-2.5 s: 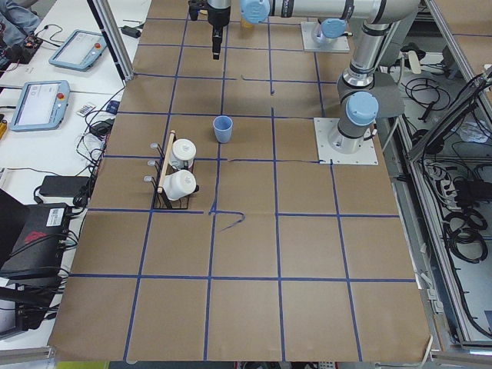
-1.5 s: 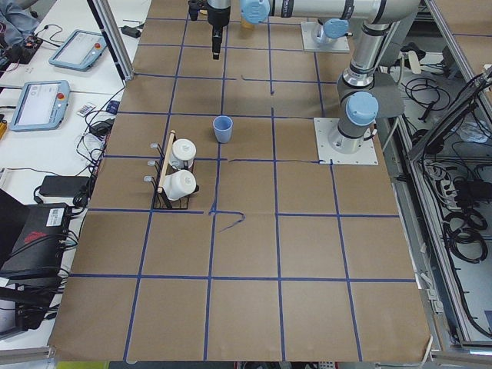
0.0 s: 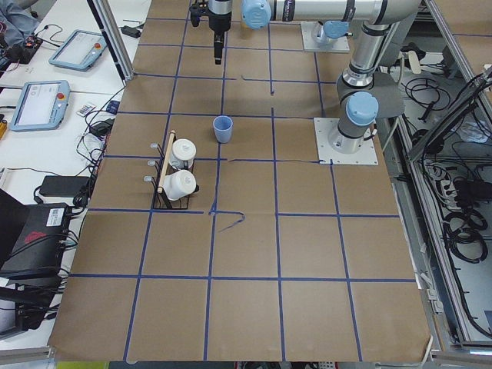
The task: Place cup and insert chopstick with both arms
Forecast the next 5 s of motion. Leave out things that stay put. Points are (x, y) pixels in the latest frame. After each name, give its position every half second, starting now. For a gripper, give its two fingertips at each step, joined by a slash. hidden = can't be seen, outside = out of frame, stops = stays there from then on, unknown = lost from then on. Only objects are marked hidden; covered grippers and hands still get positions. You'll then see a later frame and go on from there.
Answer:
robot's left gripper: (218, 65)/(219, 50) (218, 64)/(219, 49) (218, 64)/(218, 49) (218, 64)/(218, 49) (217, 64)/(218, 49) (216, 87)/(217, 71) (216, 132)/(217, 114) (217, 141)/(218, 123) (223, 142)/(223, 125) (224, 141)/(225, 129) (223, 132)/(224, 131)
robot's right gripper: outside outside outside outside outside outside outside outside outside (248, 1)/outside (250, 0)/outside

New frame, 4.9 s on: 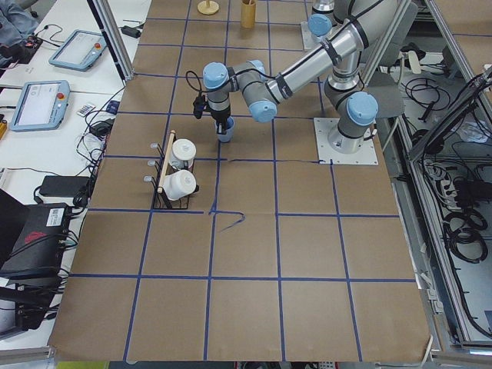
light blue cup: (224, 129) (225, 101) (226, 72) (226, 63) stops
robot's left gripper: (224, 134)/(224, 133) (219, 103)/(220, 102) (225, 70)/(225, 69) (228, 63)/(228, 63) (230, 64)/(230, 63) (228, 62)/(226, 54) (216, 57)/(216, 42) (208, 64)/(211, 49) stops
robot's right gripper: (250, 0)/outside (250, 1)/outside (250, 0)/outside outside outside outside outside outside outside outside outside

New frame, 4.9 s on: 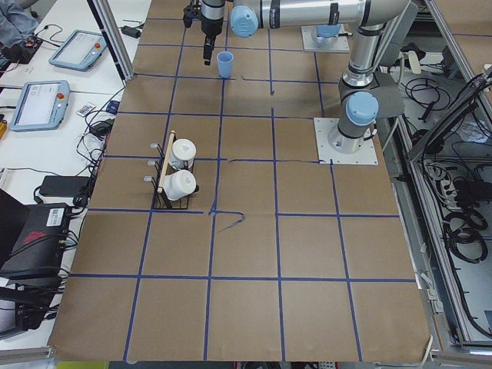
pink chopstick: hidden hidden hidden (221, 36) (219, 37) (222, 36) (225, 43) (227, 53) (228, 60) stops
robot's right gripper: outside outside (222, 18)/(223, 18) (224, 22)/(226, 22) (222, 18)/(223, 18) (223, 17)/(224, 17) (226, 20)/(228, 20) (224, 22)/(228, 21) (215, 8)/(233, 7) outside outside

